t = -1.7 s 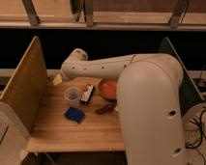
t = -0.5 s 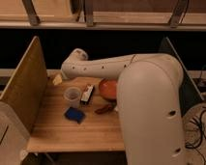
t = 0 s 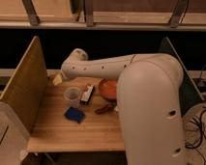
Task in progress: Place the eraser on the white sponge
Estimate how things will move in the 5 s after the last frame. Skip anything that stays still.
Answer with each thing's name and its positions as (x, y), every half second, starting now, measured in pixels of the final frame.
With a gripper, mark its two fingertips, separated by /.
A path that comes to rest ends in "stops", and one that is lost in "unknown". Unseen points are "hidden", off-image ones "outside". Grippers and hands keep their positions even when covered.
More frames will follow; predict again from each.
robot's right gripper: (56, 84)/(75, 75) (56, 84)/(75, 75) (61, 80)/(80, 73) (69, 76)/(89, 76) (75, 75)/(95, 79) (75, 81)/(94, 84) (74, 85)/(93, 87) (77, 85)/(95, 87) (79, 86)/(96, 89) (83, 87)/(94, 89) (88, 88)/(89, 89)

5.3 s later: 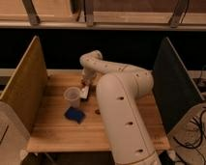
black eraser with white label: (85, 90) (82, 77) (81, 74) (81, 88) (79, 107) (77, 111) (76, 113) (77, 113) (74, 112) stops
robot's right gripper: (87, 85)/(89, 86) (84, 71)/(86, 71) (82, 65)/(84, 65) (82, 71)/(84, 71) (76, 96)/(77, 95) (75, 98)/(76, 98) (67, 103)/(68, 102) (70, 106)/(71, 105) (66, 105)/(67, 104) stops

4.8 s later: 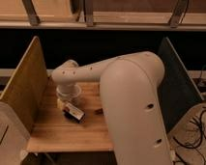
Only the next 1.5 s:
robot's right gripper: (65, 105)/(66, 104) (65, 105)/(66, 104) (61, 110)/(69, 100) (59, 112)/(72, 97)

